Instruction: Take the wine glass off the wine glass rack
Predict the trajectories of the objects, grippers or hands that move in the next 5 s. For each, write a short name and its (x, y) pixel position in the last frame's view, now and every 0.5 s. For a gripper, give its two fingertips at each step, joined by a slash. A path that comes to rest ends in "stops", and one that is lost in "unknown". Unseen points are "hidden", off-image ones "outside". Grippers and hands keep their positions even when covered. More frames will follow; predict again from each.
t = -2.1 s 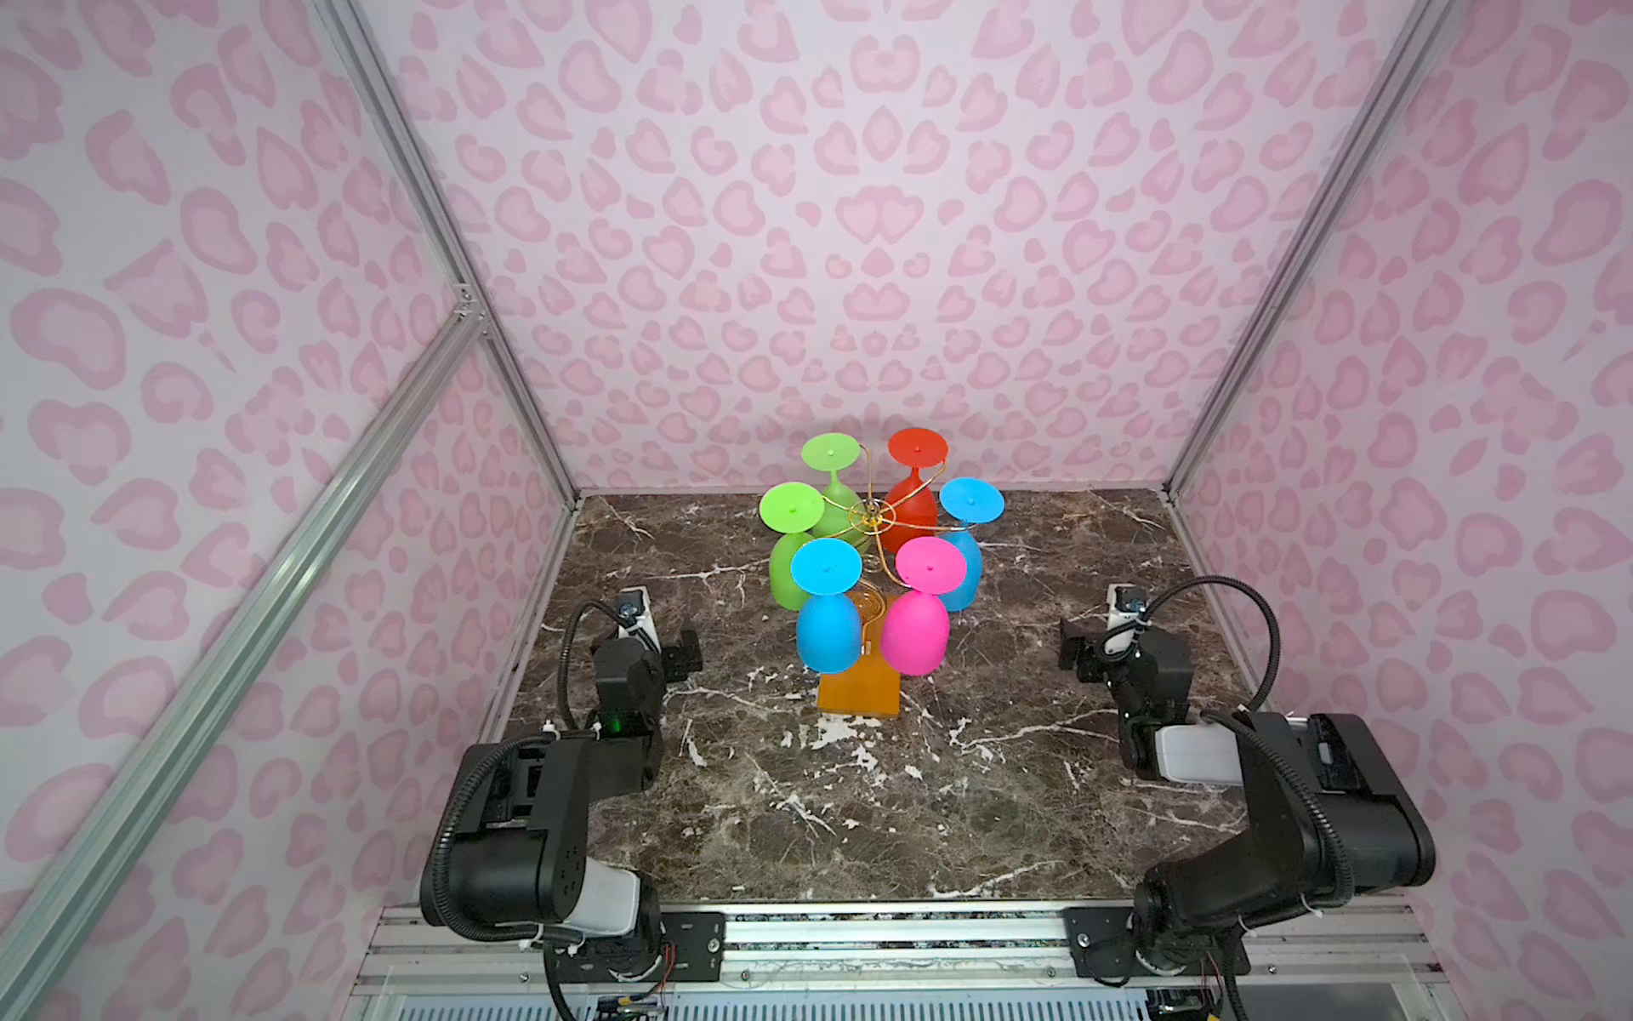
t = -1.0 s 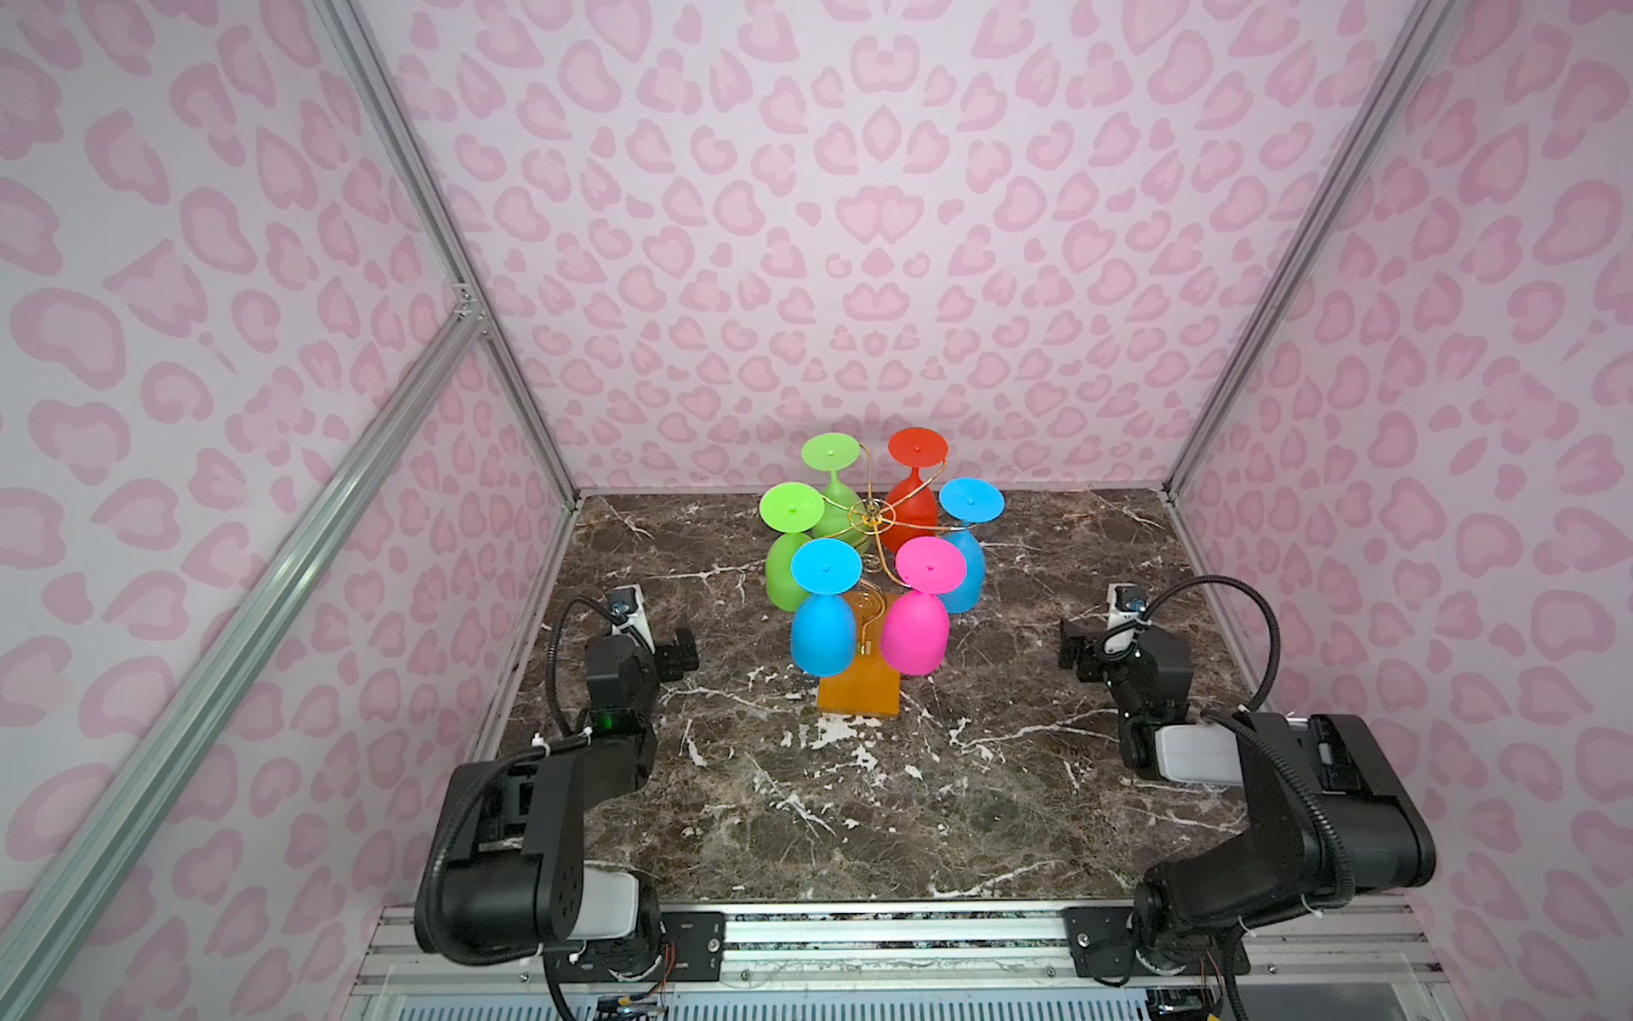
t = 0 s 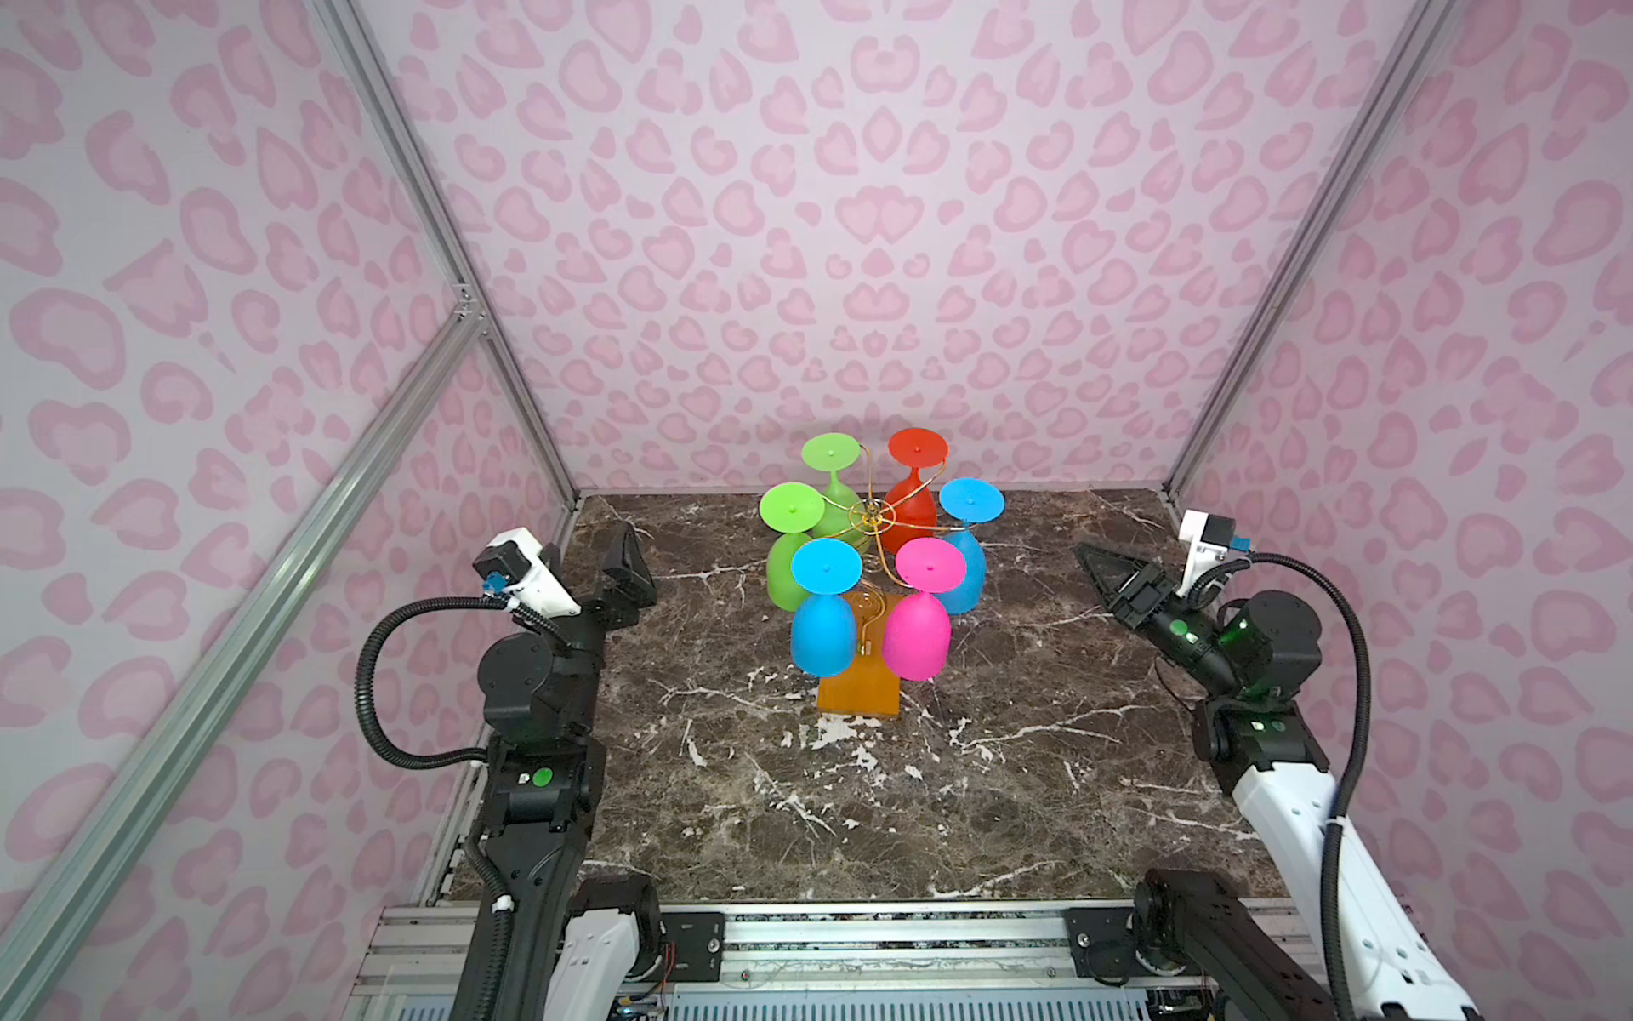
robot's right gripper: (1077, 546)/(1087, 557) (1013, 592)/(1016, 600) (987, 581)/(987, 591) (965, 574)/(965, 583) (961, 562)/(960, 573) (952, 556)/(952, 568) (940, 555)/(941, 560) (943, 553)/(943, 555) (944, 557)/(944, 559) (945, 568)/(944, 570) (933, 562)/(933, 563)

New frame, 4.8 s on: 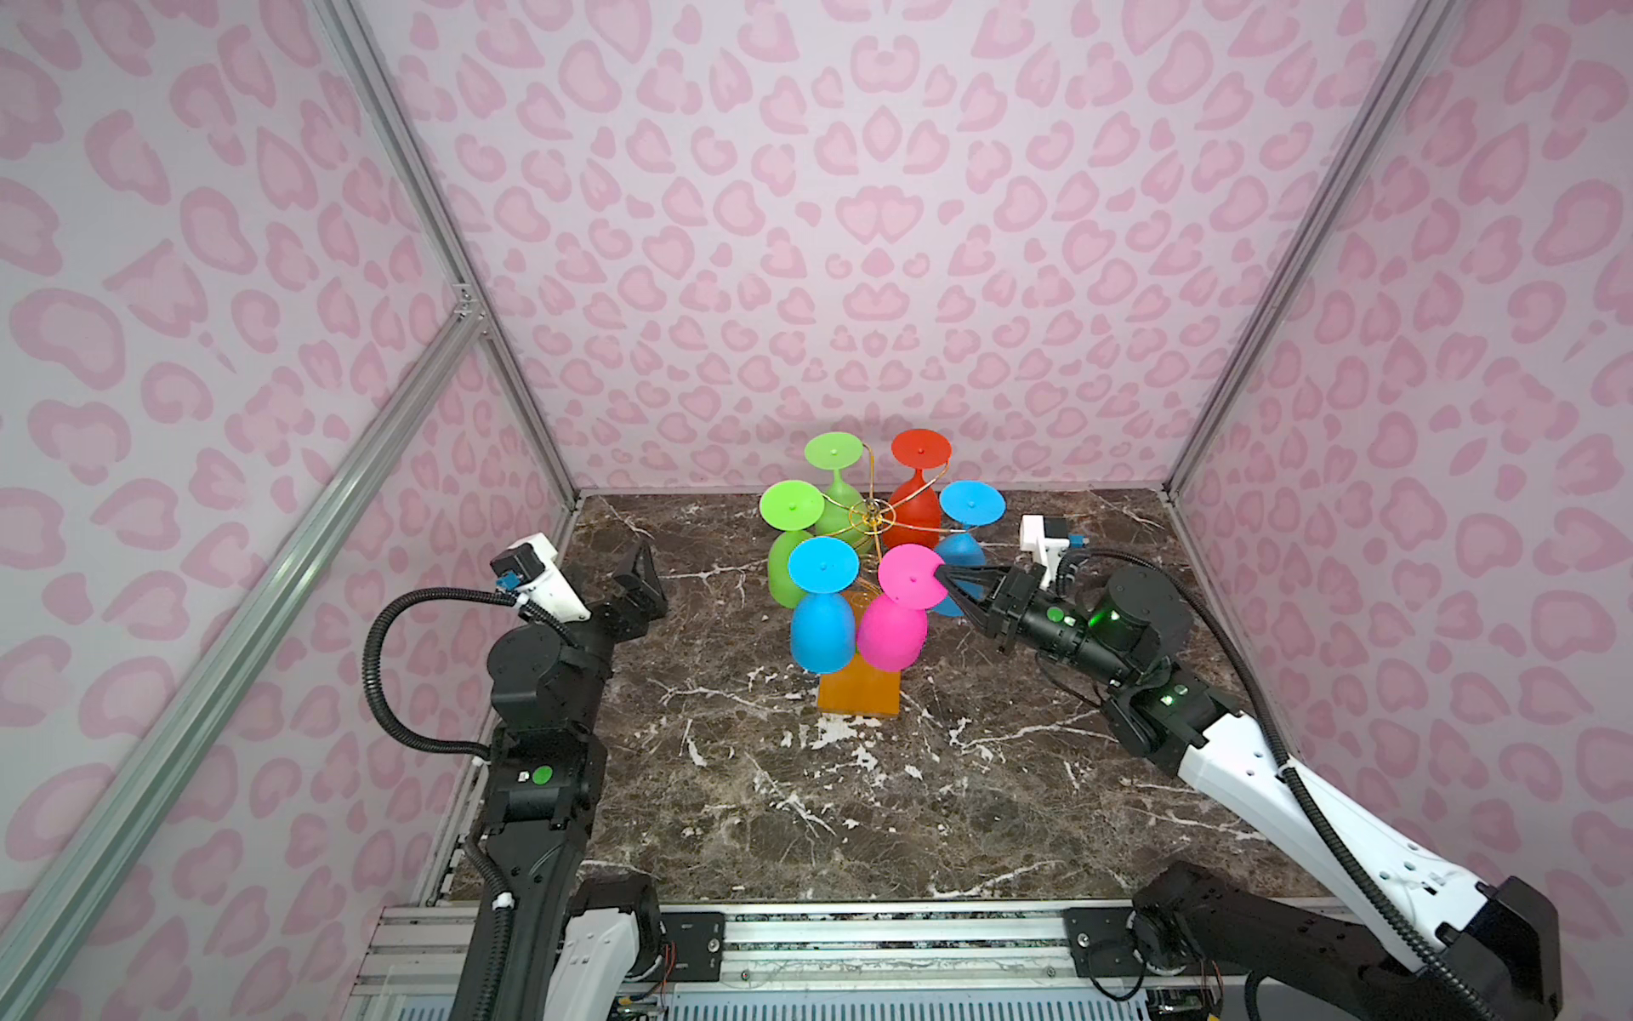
pink plastic wine glass: (898, 613) (890, 600) (893, 574) (938, 580) (998, 576) (1051, 481) (964, 431) (883, 426) (870, 415) (869, 404) (857, 380)
robot's left gripper: (577, 563)/(643, 542) (576, 565)/(642, 544) (575, 565)/(641, 544) (575, 565)/(641, 544) (569, 550)/(635, 527) (671, 453)/(707, 451) (808, 443)/(819, 451) (848, 437)/(856, 440) (858, 426)/(863, 425) (862, 408)/(863, 407) (848, 369)/(848, 367)
robot's right gripper: (937, 570)/(936, 572) (926, 556)/(926, 557) (932, 533)/(932, 535) (975, 546)/(975, 548) (1055, 553)/(1056, 555) (1098, 466)/(1099, 467) (980, 395)/(981, 395) (913, 410)/(914, 409) (896, 403)/(897, 403) (901, 402)/(912, 401) (929, 436)/(989, 404)

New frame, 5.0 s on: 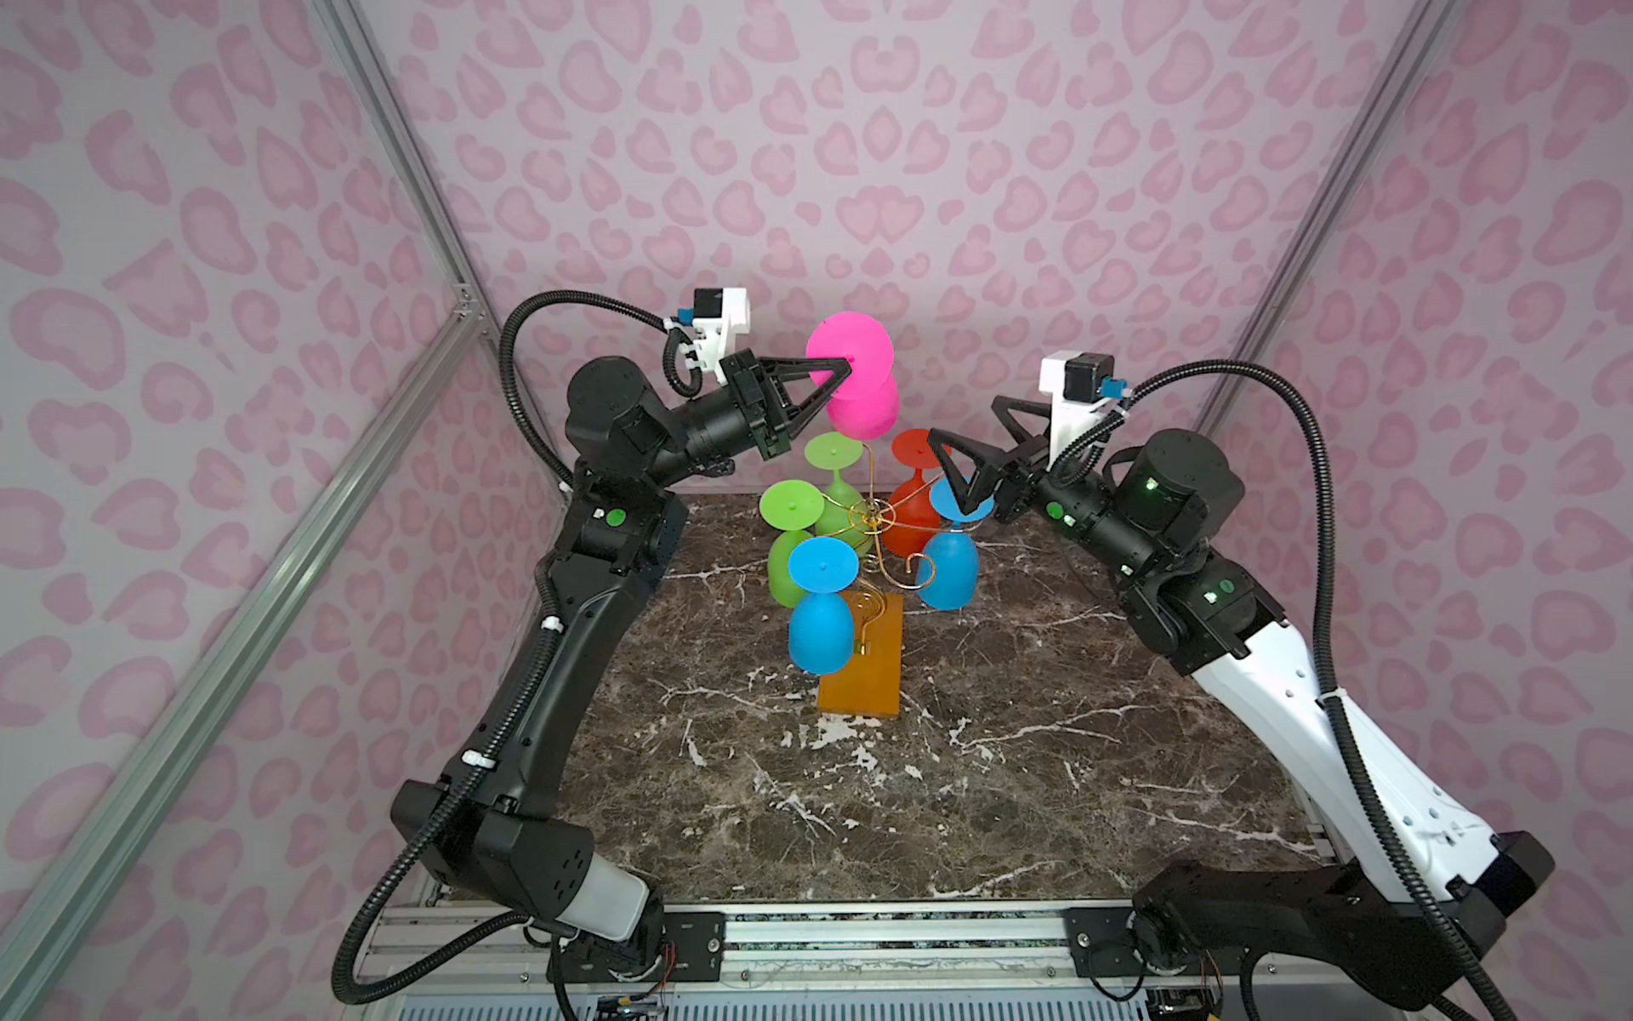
pink plastic wine glass: (857, 380) (853, 388) (852, 397) (854, 401) (852, 398) (854, 398) (887, 382) (937, 379) (927, 409) (913, 430) (897, 443)
robot's left gripper: (848, 369)/(848, 367) (841, 361)/(841, 359) (838, 376)/(838, 373) (839, 379)/(838, 376) (837, 375)/(836, 373) (839, 378)/(838, 376) (838, 391)/(830, 360) (820, 370)/(829, 358) (778, 374)/(817, 401) (812, 392)/(841, 433) (826, 386)/(852, 427)
robot's right gripper: (929, 436)/(989, 404) (840, 462)/(903, 408) (829, 425)/(901, 374) (820, 424)/(891, 373) (816, 423)/(881, 377) (825, 425)/(879, 386) (847, 418)/(899, 384) (907, 430)/(962, 399) (908, 464)/(960, 433) (890, 487)/(939, 455) (875, 498)/(921, 466)

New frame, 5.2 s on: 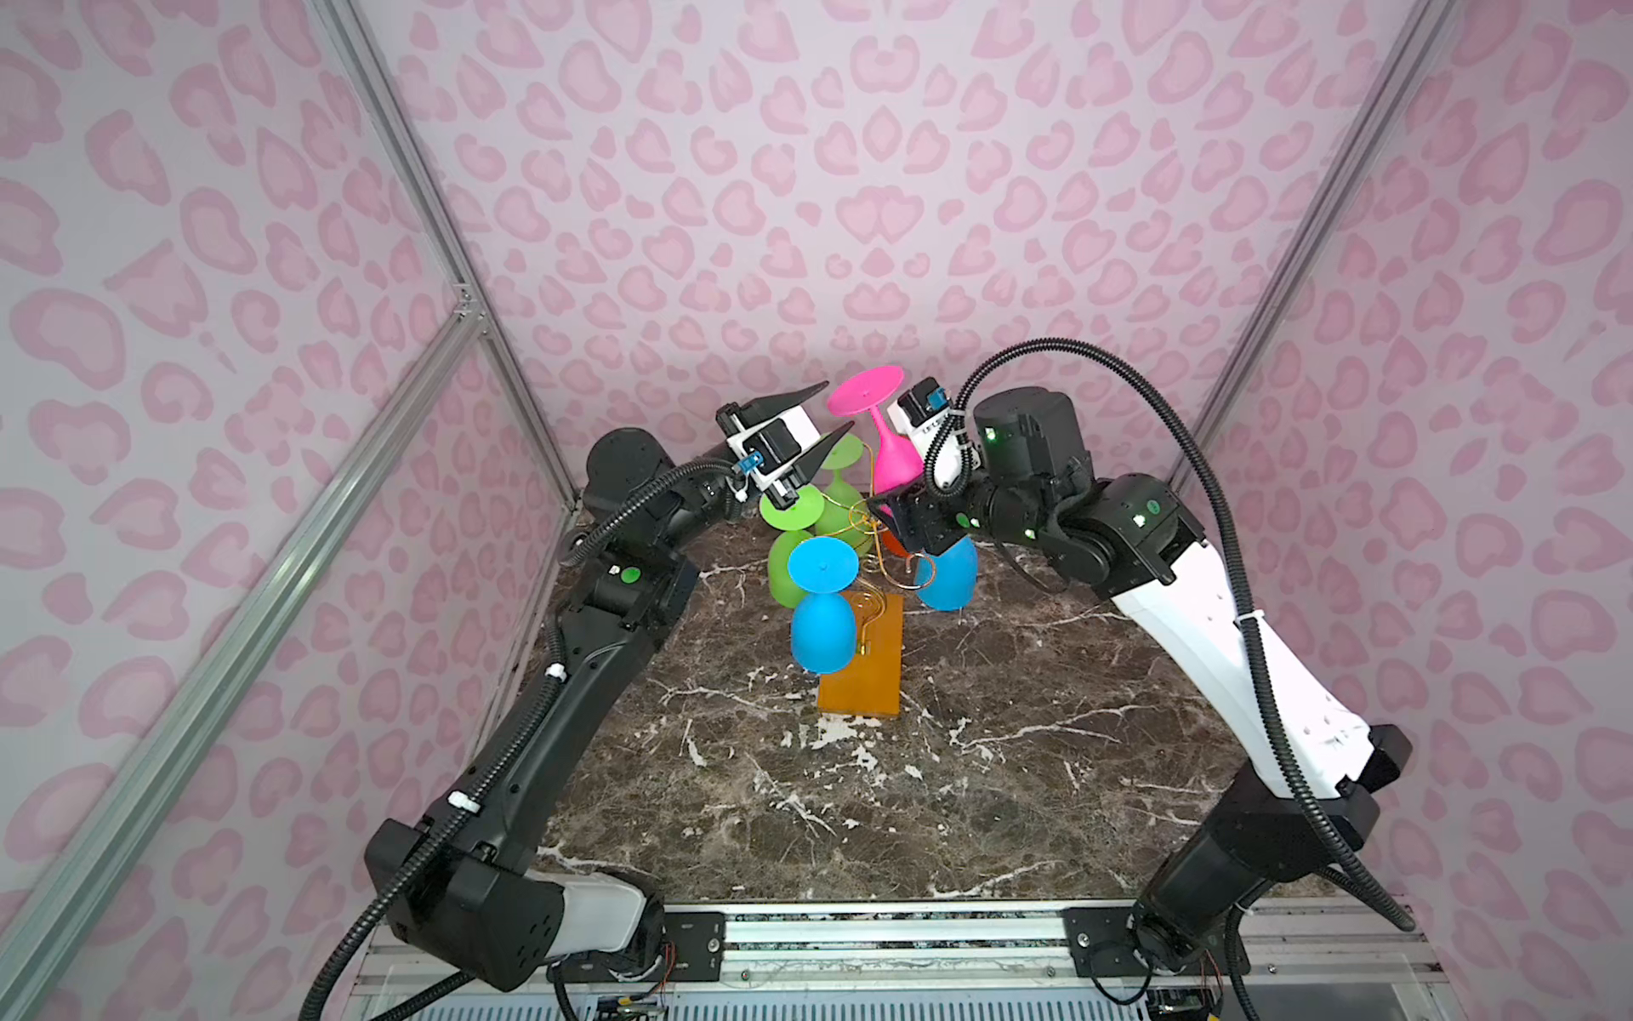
pink plastic wine glass: (890, 447) (885, 455) (887, 459) (889, 452) (871, 431) (878, 429) (880, 428) (878, 424) (899, 407) (987, 374) (1040, 403)
robot's left gripper: (829, 386)/(852, 423) (845, 400)/(858, 423) (849, 413)/(851, 417) (832, 401)/(834, 405) (784, 379)/(787, 382) (788, 383)/(791, 386) (793, 385)/(796, 387) (793, 385)/(796, 387) (778, 374)/(796, 389) (695, 366)/(768, 393) (603, 445)/(686, 446)
robot's right gripper: (871, 504)/(917, 472) (866, 513)/(911, 482) (864, 520)/(908, 488) (876, 514)/(939, 471) (979, 524)/(1033, 478) (969, 470)/(1007, 450) (944, 434)/(971, 421) (915, 423)/(925, 418) (921, 417)/(922, 416) (1033, 373)/(1036, 372) (1084, 401)/(1088, 401)

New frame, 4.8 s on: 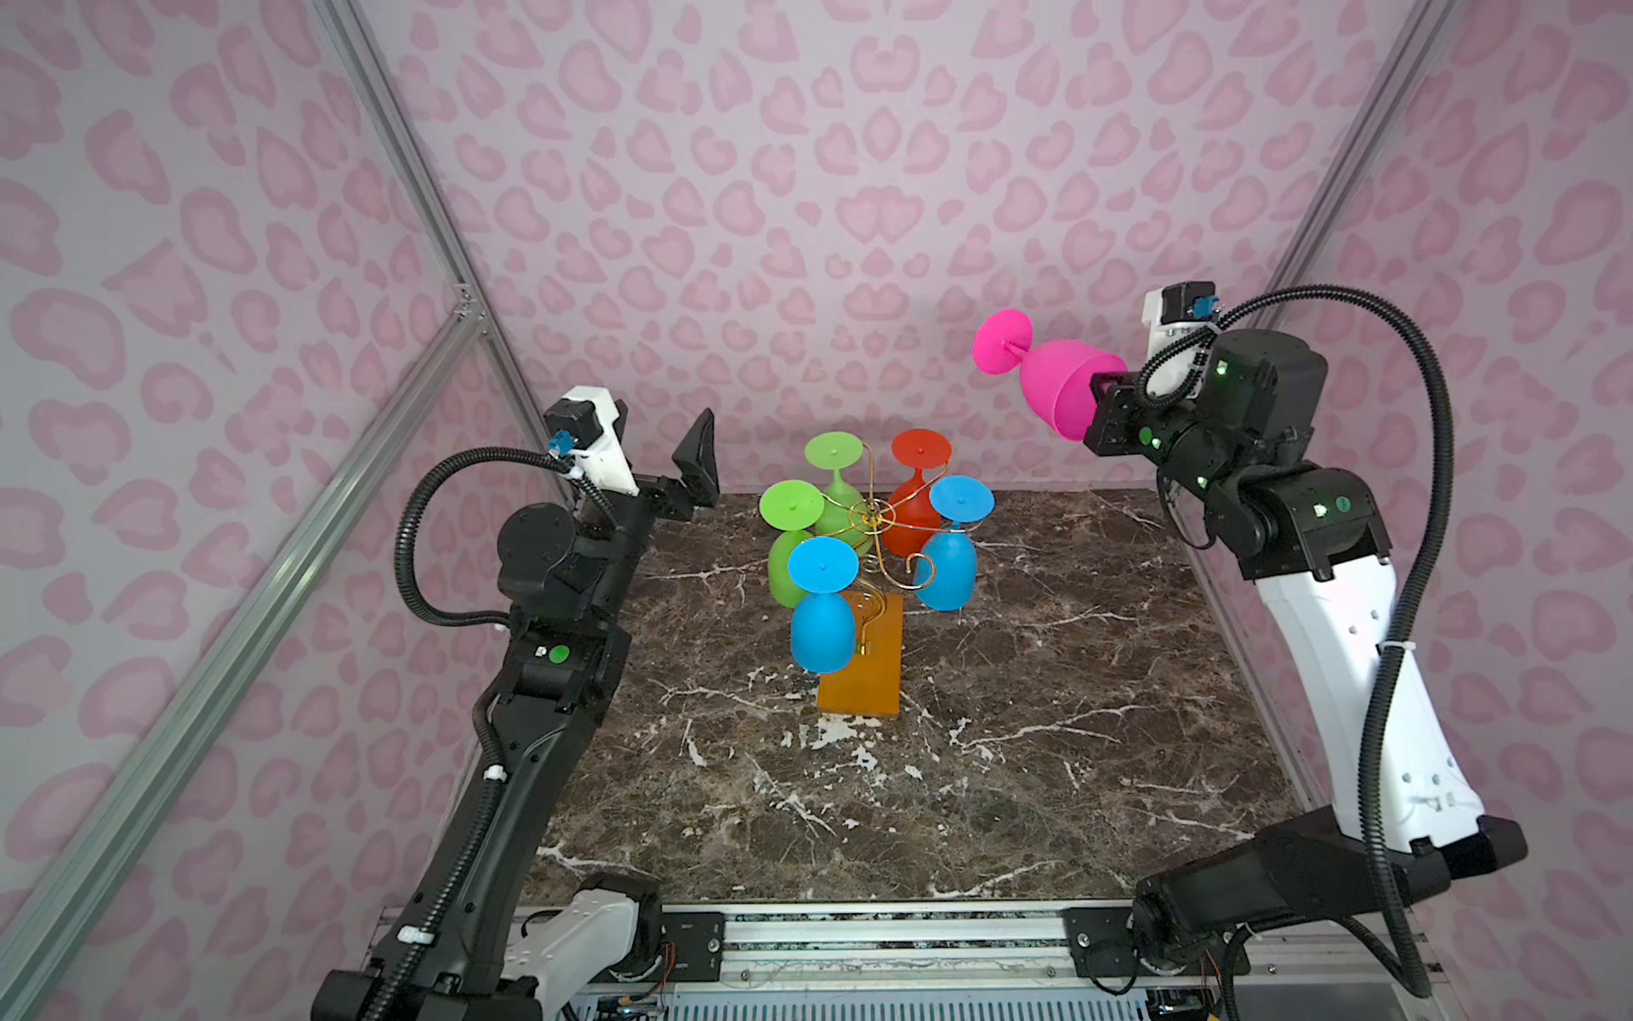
pink plastic wine glass: (1056, 378) (1016, 440) (1007, 477) (1001, 513) (995, 549) (990, 562) stops
robot's left gripper: (627, 404)/(710, 414) (587, 487)/(668, 480) (590, 499)/(670, 492) stops
robot's right gripper: (1090, 381)/(1093, 381) (1054, 431)/(1057, 431) (1035, 488)/(1038, 487) (1027, 518)/(1029, 517) (1019, 534)/(1021, 533) (1016, 544)/(1018, 544) (1012, 538)/(1028, 533) (1028, 487)/(1049, 485) (1032, 485)/(1057, 489) (1013, 479)/(1031, 489) (981, 480)/(996, 491)

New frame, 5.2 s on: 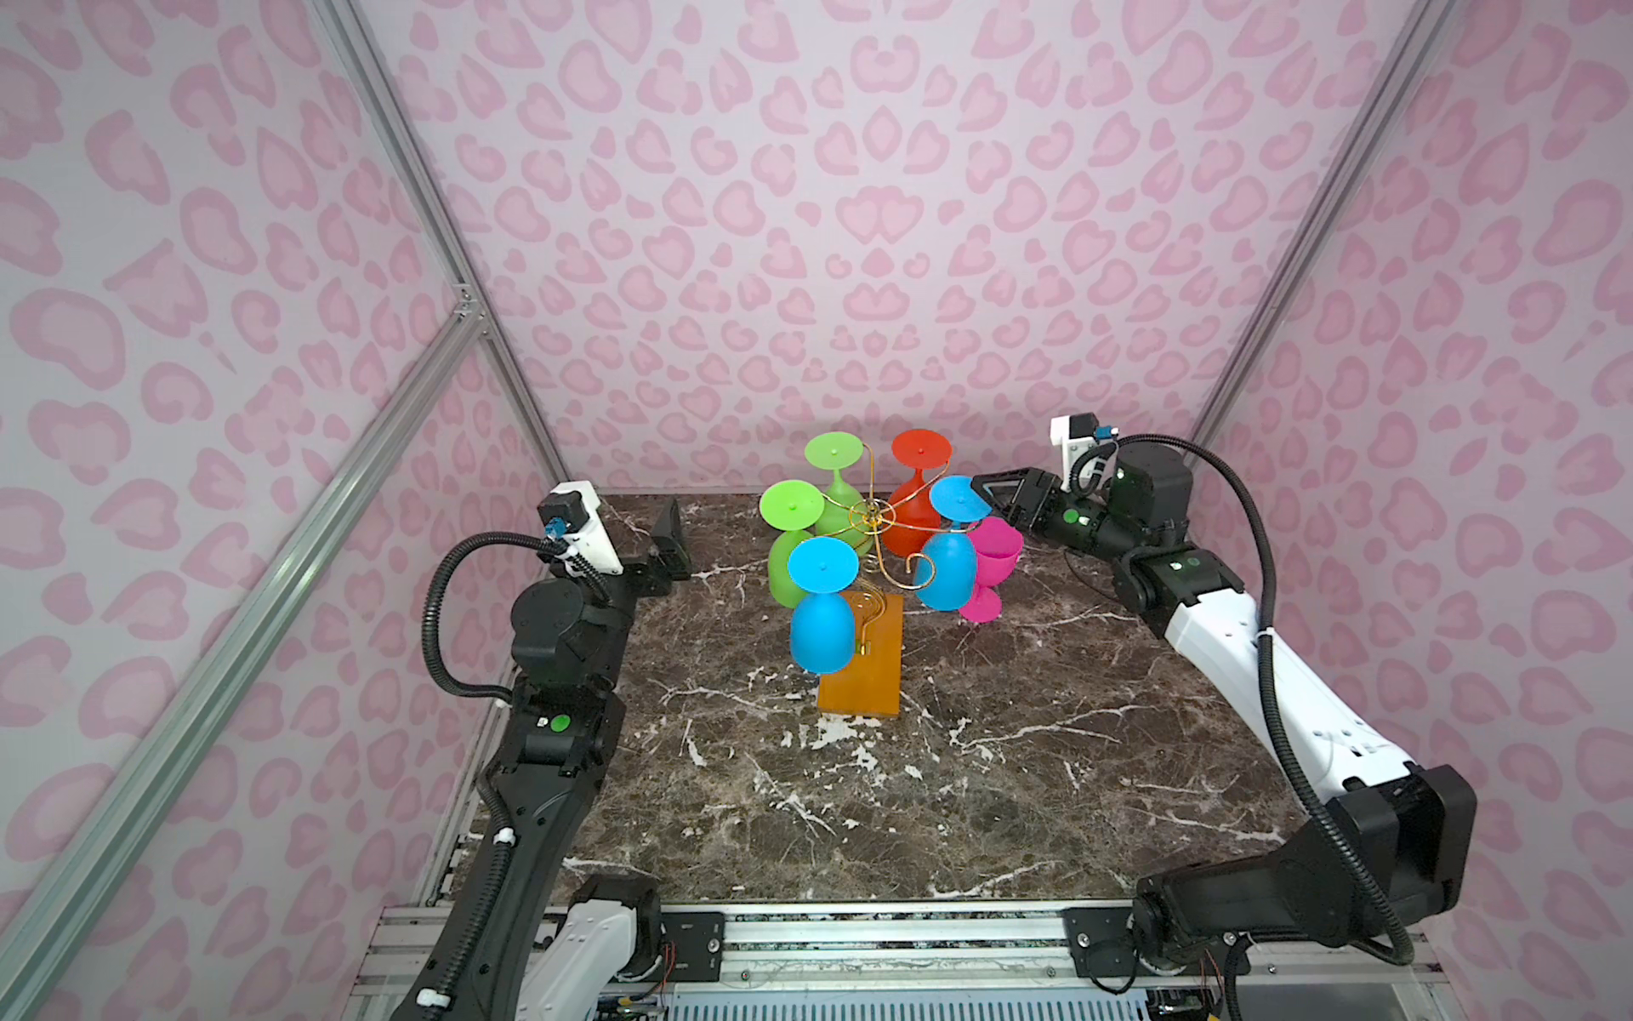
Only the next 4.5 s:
robot's right gripper: (974, 480)/(988, 491) (970, 480)/(980, 489) (970, 485)/(974, 489) (970, 481)/(971, 483) (970, 479)/(971, 480) (978, 472)/(978, 473) (986, 481)/(986, 482) (974, 492)/(975, 493) (959, 491)/(960, 492) (958, 472)/(959, 473)

